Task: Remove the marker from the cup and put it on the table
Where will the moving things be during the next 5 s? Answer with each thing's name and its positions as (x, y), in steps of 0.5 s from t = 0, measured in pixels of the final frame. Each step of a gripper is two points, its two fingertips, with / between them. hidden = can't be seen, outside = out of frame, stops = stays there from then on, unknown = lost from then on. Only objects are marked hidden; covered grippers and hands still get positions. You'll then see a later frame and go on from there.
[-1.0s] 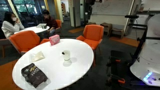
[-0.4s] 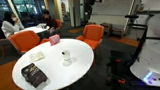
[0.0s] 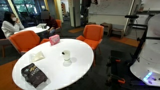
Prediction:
gripper: (84, 21)/(82, 21) (76, 35)/(76, 38) (70, 42)/(71, 45) (68, 44)/(70, 47) (67, 43)/(68, 47) (66, 49)/(68, 52) (66, 50)/(67, 53) (66, 52)/(67, 54) (66, 53)/(67, 55) (66, 55)/(66, 56) (64, 54)/(65, 55)

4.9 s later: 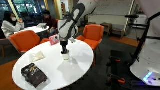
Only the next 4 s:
white marker with black cap: (65, 55) (65, 51) (64, 48) (65, 54) (66, 60) (65, 66) (63, 68) (62, 70) (62, 70)
gripper: (65, 55)/(65, 55) (64, 52)/(64, 53) (64, 47)/(64, 48) (64, 53)/(64, 54) (66, 60)/(67, 61) (65, 66)/(65, 67) (62, 67)/(63, 68) (60, 65)/(62, 69) (55, 62)/(58, 67)

